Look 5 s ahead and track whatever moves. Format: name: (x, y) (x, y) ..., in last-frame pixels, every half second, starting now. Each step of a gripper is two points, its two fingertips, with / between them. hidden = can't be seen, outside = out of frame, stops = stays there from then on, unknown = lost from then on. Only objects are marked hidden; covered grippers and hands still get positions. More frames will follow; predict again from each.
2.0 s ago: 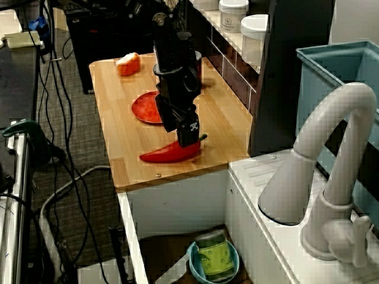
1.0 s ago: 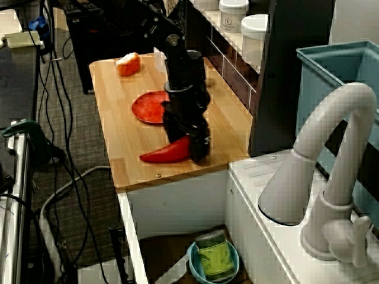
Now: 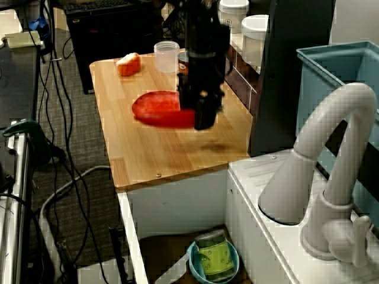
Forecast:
red chili pepper: (171, 119) (156, 78) (144, 59) (146, 82) (153, 103) (153, 105) stops
black robot gripper: (188, 118)/(203, 129) (174, 80)/(188, 88) (159, 58)/(170, 64) (159, 76)/(171, 83) (164, 96)/(179, 102) (166, 90)/(185, 96) (162, 82)/(183, 88) (149, 71)/(168, 77) (137, 60)/(154, 65) (130, 54)/(147, 60) (130, 54)/(146, 60)

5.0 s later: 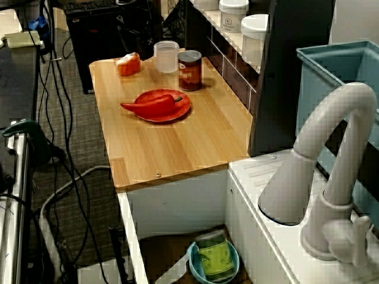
orange and white sushi piece: (129, 64) (129, 64) (129, 64) (128, 63) (127, 62) (128, 63) (127, 62) (125, 59) (120, 53) (123, 57) (133, 67)
black robot gripper: (130, 54)/(146, 60) (126, 52)/(144, 55) (122, 52)/(138, 56) (121, 55)/(137, 60) (123, 58)/(139, 64) (125, 59)/(140, 65) (126, 59)/(140, 65) (125, 56)/(137, 62) (122, 50)/(134, 57) (125, 53)/(138, 60) (135, 63)/(147, 69)

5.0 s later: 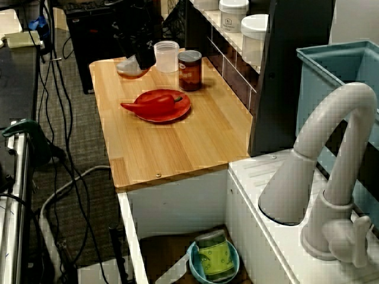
orange and white sushi piece: (133, 67) (134, 65) (131, 78) (128, 91) (132, 92) (138, 91) (146, 87) (154, 78) (157, 74) (156, 69) (154, 65)
black robot gripper: (135, 63)/(147, 69) (137, 60)/(149, 65) (134, 71)/(145, 76) (131, 82)/(141, 86) (135, 83)/(145, 87) (141, 82)/(151, 86) (149, 78)/(158, 82) (158, 68)/(166, 71) (161, 65)/(170, 68) (160, 61)/(168, 64) (157, 57)/(167, 61)

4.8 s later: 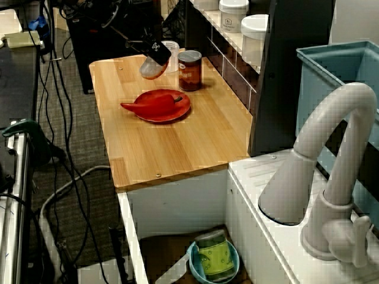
orange and white sushi piece: (153, 66) (155, 64) (157, 57) (160, 46) (163, 34) (165, 22) (164, 8) (163, 1) (162, 0) (164, 0) (166, 2)
black robot gripper: (157, 59)/(166, 62) (158, 55)/(168, 59) (159, 49)/(170, 53) (162, 37)/(173, 42) (165, 26)/(175, 31) outside outside outside outside outside outside

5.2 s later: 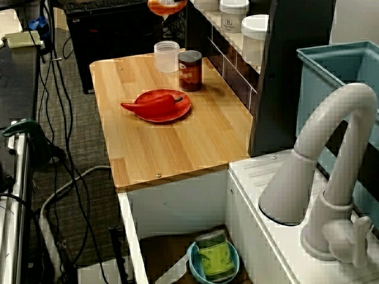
orange and white sushi piece: (167, 4) (158, 7) (146, 20) (138, 35) (135, 49) (133, 62) (133, 74) (134, 79) (135, 82) (137, 85) (140, 85)
black robot gripper: (168, 0)/(180, 2) (159, 2)/(172, 5) (148, 14)/(160, 19) (140, 30)/(152, 36) (138, 44)/(150, 50) (137, 58)/(149, 64) (136, 70)/(149, 76) (138, 75)/(150, 81) (139, 78)/(151, 84) (141, 82)/(153, 88) (144, 82)/(156, 88)

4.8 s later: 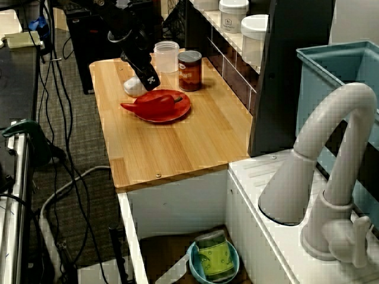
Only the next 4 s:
orange and white sushi piece: (138, 86) (144, 86) (156, 94) (154, 95) stops
black robot gripper: (143, 83)/(154, 88) (146, 82)/(158, 88) (144, 81)/(160, 91) (145, 74)/(162, 84) (148, 64)/(166, 75) (152, 60)/(170, 71) (158, 60)/(176, 71) (163, 61)/(182, 71) (166, 61)/(185, 70)

